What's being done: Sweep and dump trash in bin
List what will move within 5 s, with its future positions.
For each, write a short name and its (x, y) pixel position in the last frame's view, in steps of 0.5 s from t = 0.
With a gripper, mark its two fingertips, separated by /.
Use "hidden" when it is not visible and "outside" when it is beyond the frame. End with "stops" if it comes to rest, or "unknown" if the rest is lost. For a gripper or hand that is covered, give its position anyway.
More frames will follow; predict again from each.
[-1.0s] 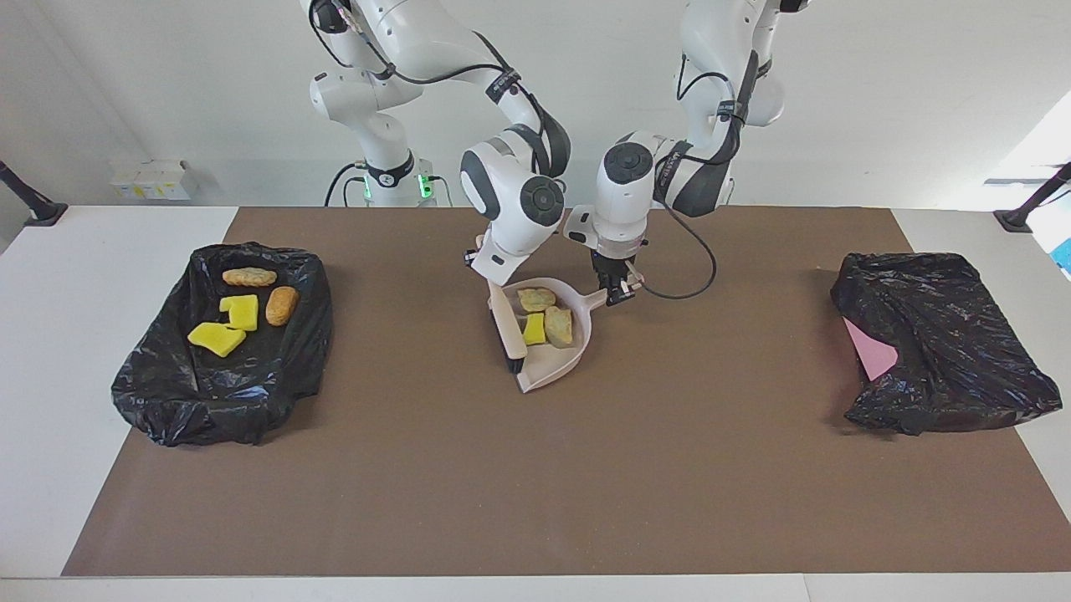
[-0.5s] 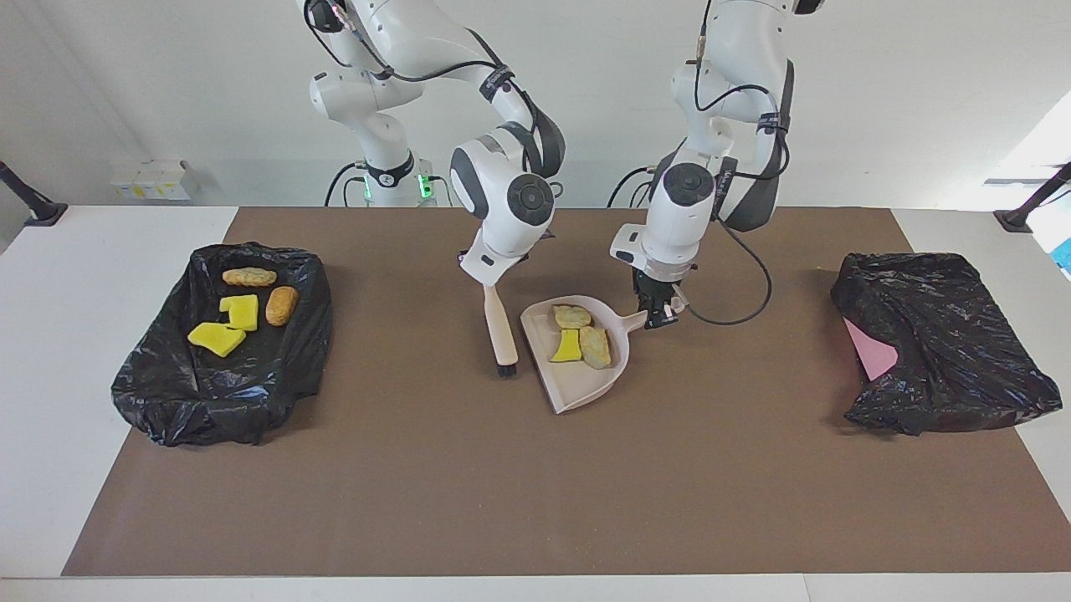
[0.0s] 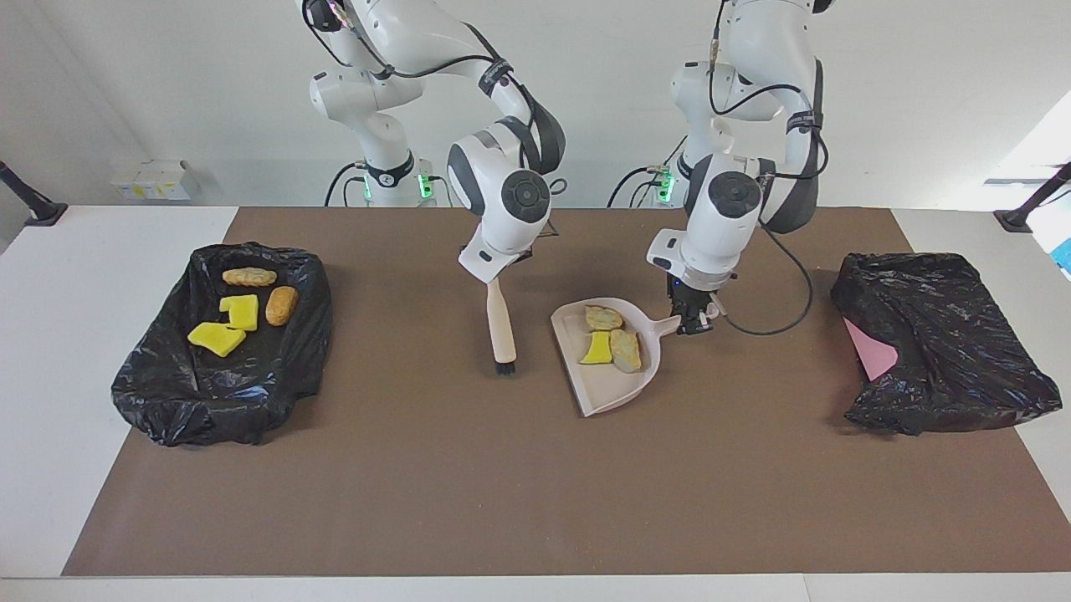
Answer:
pale pink dustpan: (609, 351) (679, 340) (745, 324) (819, 296) (888, 285) (947, 288) (975, 286) (1011, 274) (1017, 264) (966, 272) (866, 292)
beige hand brush with black bristles: (499, 319) (526, 273) (532, 239) stops
yellow sponge piece: (597, 348) (665, 335) (731, 319) (804, 291) (871, 280) (928, 285) (920, 296) (888, 311) (887, 308) (887, 308) hidden
oval tan bread piece: (602, 318) (669, 303) (733, 287) (804, 261) (870, 252) (926, 254) (935, 259) (928, 273) (924, 284) (930, 286) hidden
long tan bread piece: (626, 350) (697, 339) (762, 325) (835, 299) (906, 287) (967, 286) (956, 298) (915, 321) (915, 323) (915, 323) hidden
robot's left gripper: (718, 314)/(724, 328) (788, 303)/(796, 318) (845, 290)/(854, 305) (900, 272)/(909, 287) (971, 253)/(982, 267) (1049, 246)/(1061, 259) outside outside outside (1025, 194)/(1042, 206) (893, 219)/(911, 227)
robot's right gripper: (505, 242)/(517, 242) (529, 202)/(540, 202) (523, 195)/(534, 196) (525, 200)/(535, 201) (522, 201)/(535, 201) (516, 208)/(537, 209) (512, 226)/(551, 228) (439, 252)/(487, 256) (323, 212)/(379, 221) (275, 191)/(335, 199) (274, 186)/(334, 193)

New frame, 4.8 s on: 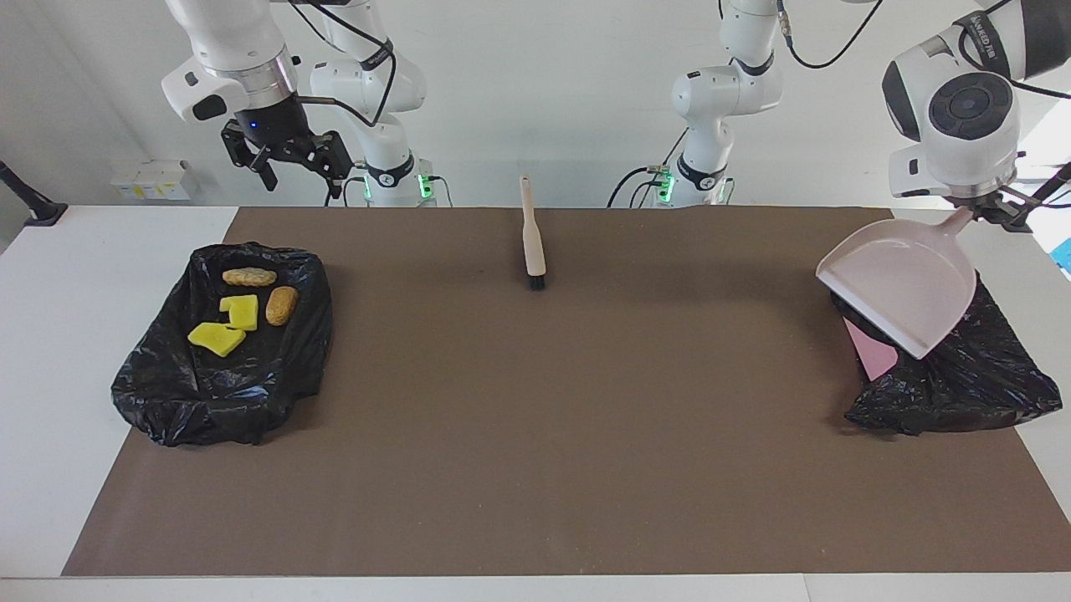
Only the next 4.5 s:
pale pink dustpan: (904, 281) (791, 314) (709, 319) (653, 316) (579, 372) (551, 394) stops
robot's left gripper: (936, 209)/(953, 218) (812, 233)/(830, 239) (682, 240)/(699, 241) (607, 256)/(624, 257) (550, 313)/(565, 314) (529, 332)/(549, 332) (574, 322)/(621, 316) (660, 329)/(709, 324) (754, 304)/(806, 306) (782, 265)/(838, 267)

